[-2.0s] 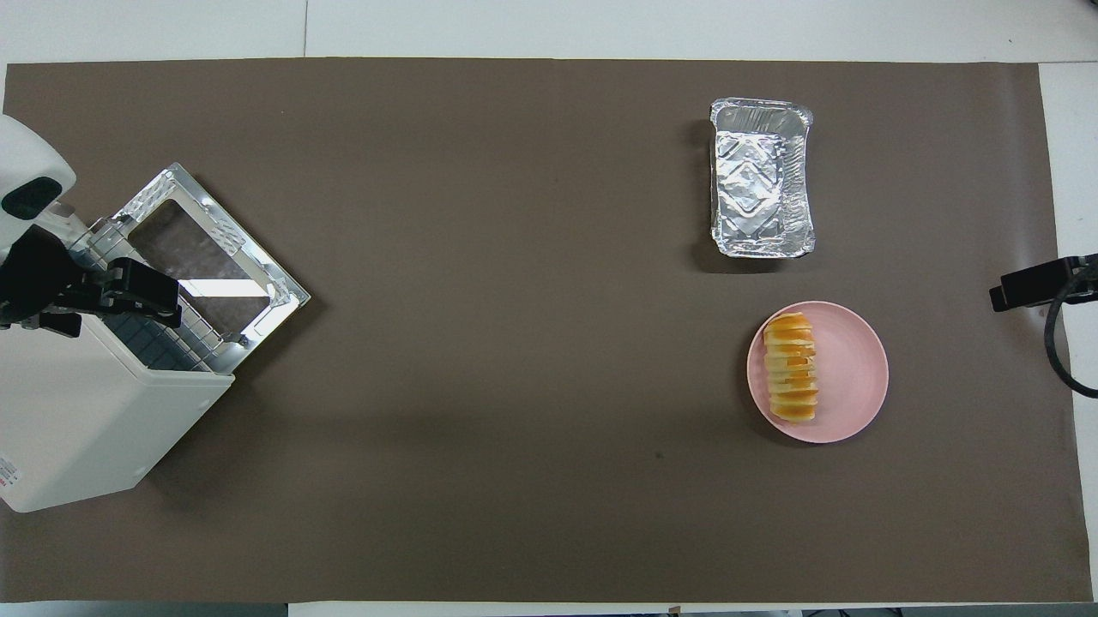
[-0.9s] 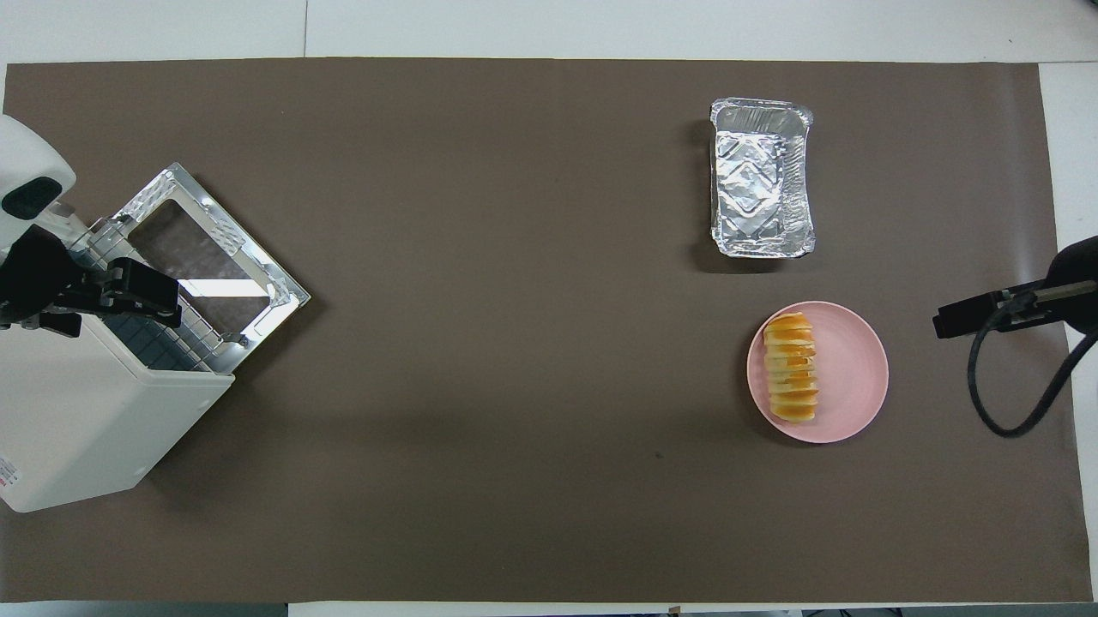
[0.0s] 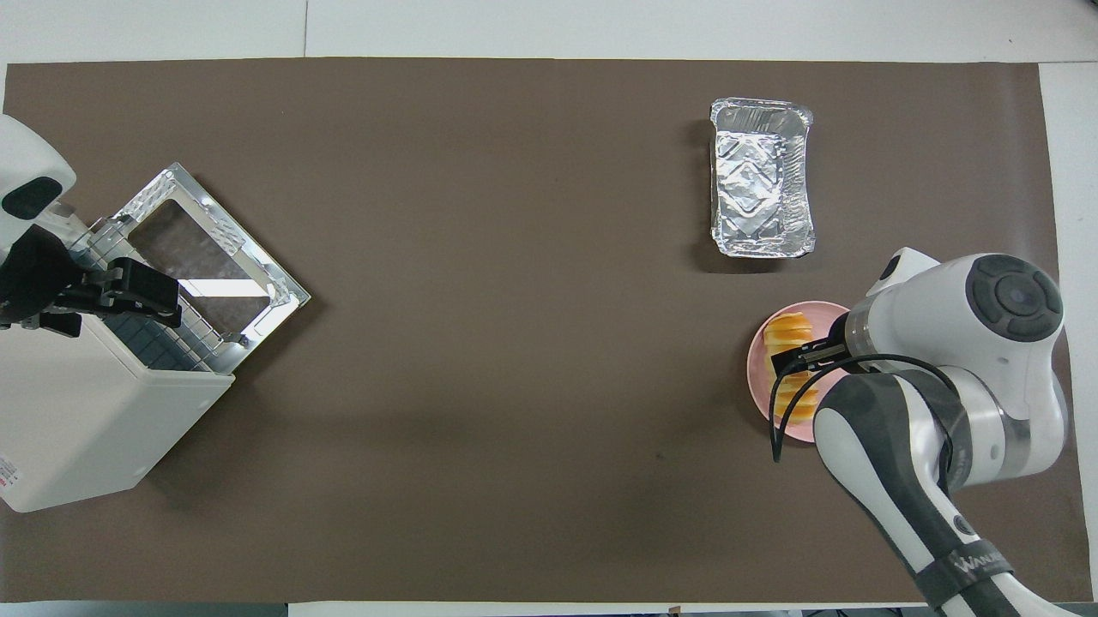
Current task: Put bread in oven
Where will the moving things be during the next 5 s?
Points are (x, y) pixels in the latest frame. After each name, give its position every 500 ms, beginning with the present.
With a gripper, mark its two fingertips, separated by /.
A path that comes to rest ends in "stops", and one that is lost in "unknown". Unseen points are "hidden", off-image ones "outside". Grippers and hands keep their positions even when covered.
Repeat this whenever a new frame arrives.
ridged golden bread loaf: (791, 367) (791, 367) (791, 367) (791, 367) (792, 367) (822, 317) (827, 239) (782, 189) (755, 175) (746, 175) (741, 175)
robot's right gripper: (848, 348)/(785, 364) (825, 351)/(766, 368) (819, 345)/(762, 363) (801, 349)/(777, 357) (795, 353)/(787, 356) (826, 313)/(816, 315) (826, 208)/(817, 211) (790, 164)/(781, 166) (762, 157)/(754, 159) (780, 154)/(741, 160) (819, 148)/(755, 159)

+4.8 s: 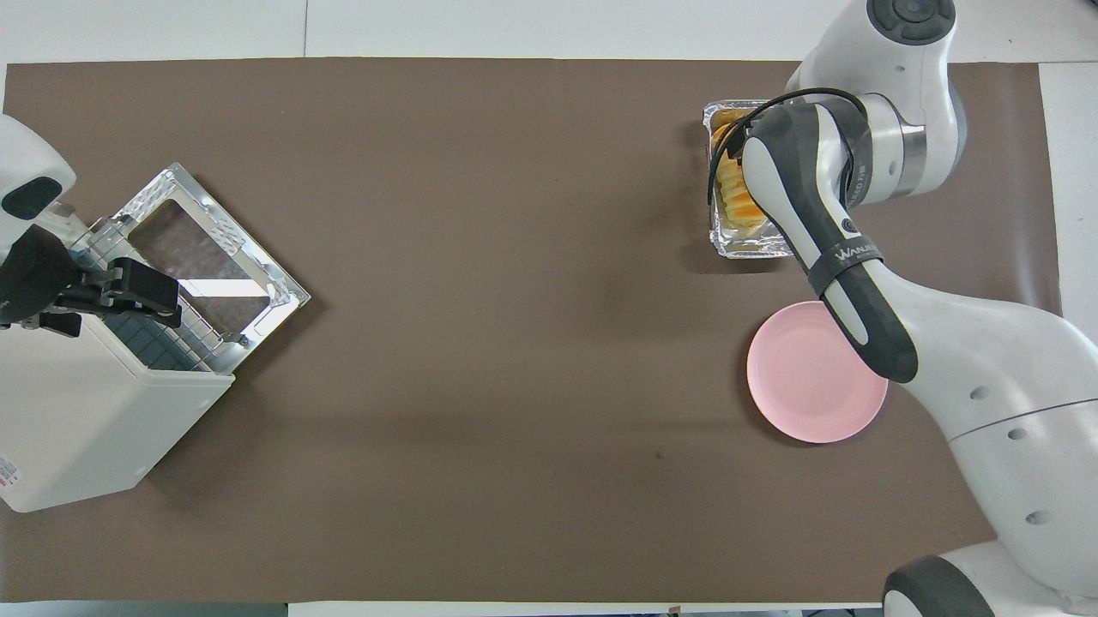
ridged golden bread loaf: (741, 175) (741, 175) (741, 175) (742, 175) (746, 176) (686, 193) (564, 233) (496, 274) (491, 291) stops
aluminium foil tray: (760, 178) (760, 178) (759, 178) (760, 178) (763, 177) (701, 192) (572, 235) (501, 281) (499, 301) stops
robot's left gripper: (170, 315)/(75, 325) (170, 315)/(75, 325) (170, 315)/(75, 325) (170, 315)/(75, 325) (170, 315)/(75, 325) (170, 315)/(75, 325) (170, 315)/(75, 325) (170, 315)/(75, 325) (170, 315)/(75, 325) (181, 306)/(86, 314) (407, 280)/(321, 281)
robot's right gripper: (805, 149)/(742, 159) (848, 152)/(786, 167) (836, 173)/(779, 188) (810, 188)/(794, 192) (802, 192)/(801, 192) (764, 199)/(762, 199) (604, 254)/(603, 254) (535, 308)/(534, 308) (558, 306)/(529, 306) (643, 271)/(576, 264) (811, 204)/(741, 205)

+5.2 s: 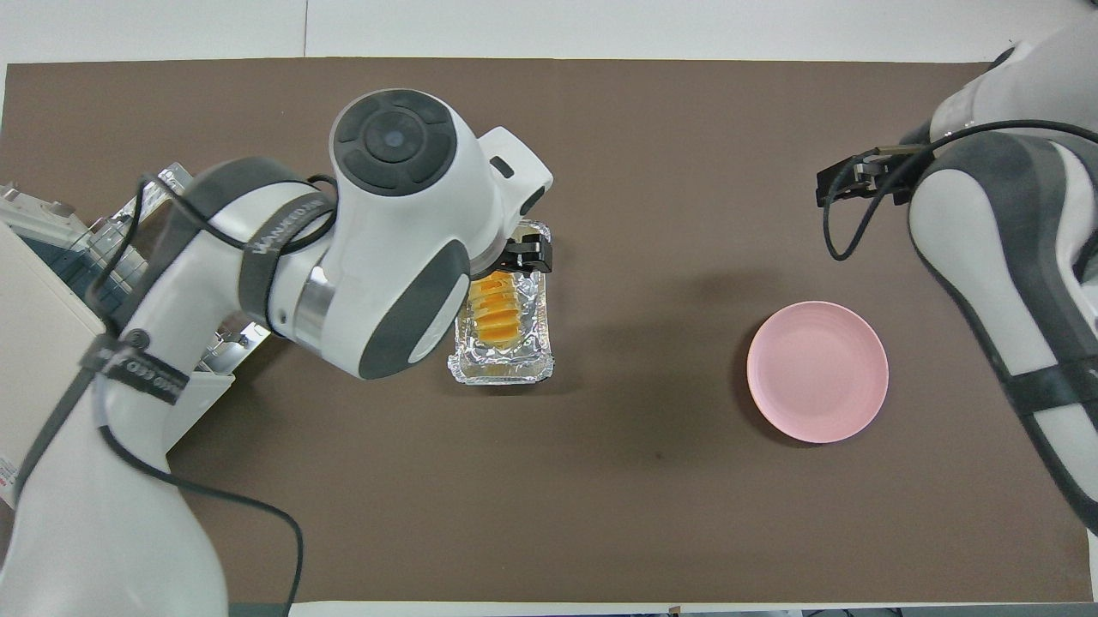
ridged golden bread loaf: (491, 291) (491, 291) (491, 291) (442, 258) (288, 219) (181, 240) (136, 261) (123, 285) (116, 300) (107, 303) (102, 303)
aluminium foil tray: (499, 302) (499, 302) (499, 302) (447, 270) (293, 227) (186, 249) (142, 265) (130, 282) (123, 290) (111, 291) (105, 291)
robot's left gripper: (521, 265)/(446, 265) (576, 294)/(513, 289) (548, 308)/(532, 307) (501, 273)/(500, 273) (321, 205)/(320, 206) (203, 223)/(202, 223) (169, 255)/(168, 255) (160, 274)/(158, 275) (177, 280)/(175, 281) (159, 281)/(158, 282) (148, 286)/(143, 288)
robot's right gripper: (894, 197)/(822, 199) (1023, 233)/(938, 242) (1069, 273)/(977, 288) (1072, 275)/(980, 290) (1073, 277)/(980, 288) (1087, 278)/(993, 288) (1089, 282)/(995, 291) outside/(1004, 291) stops

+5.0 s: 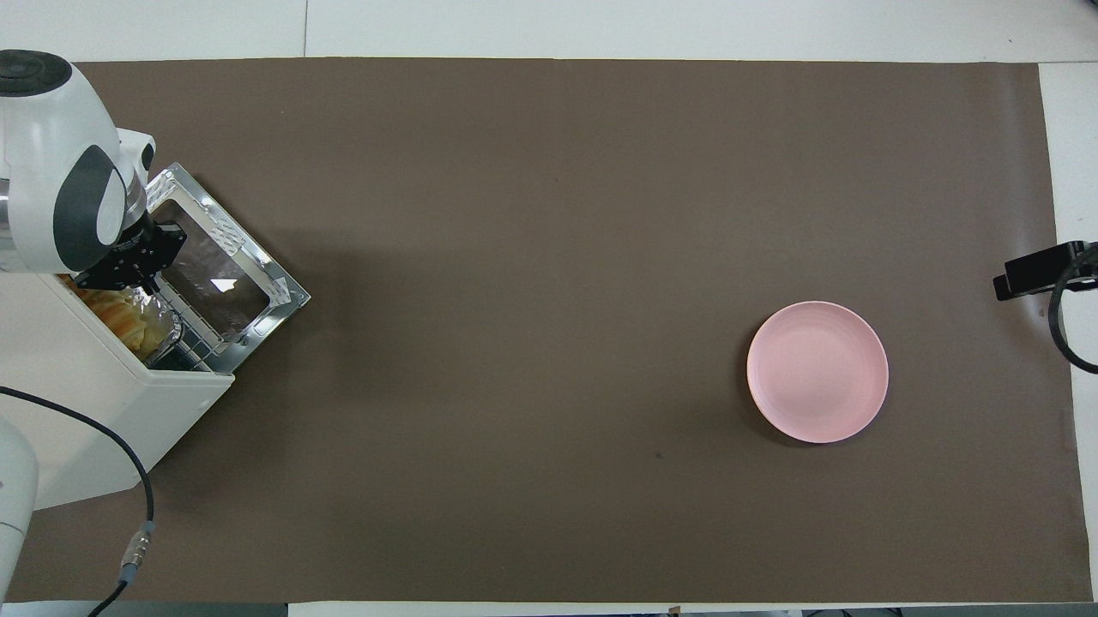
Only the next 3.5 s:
robot's left gripper: (147, 285)/(140, 289) (170, 221)/(99, 248) (125, 198)/(30, 224) (85, 289)/outside (94, 331)/outside (120, 329)/(21, 326) (151, 332)/(58, 327) (163, 338)/(70, 330)

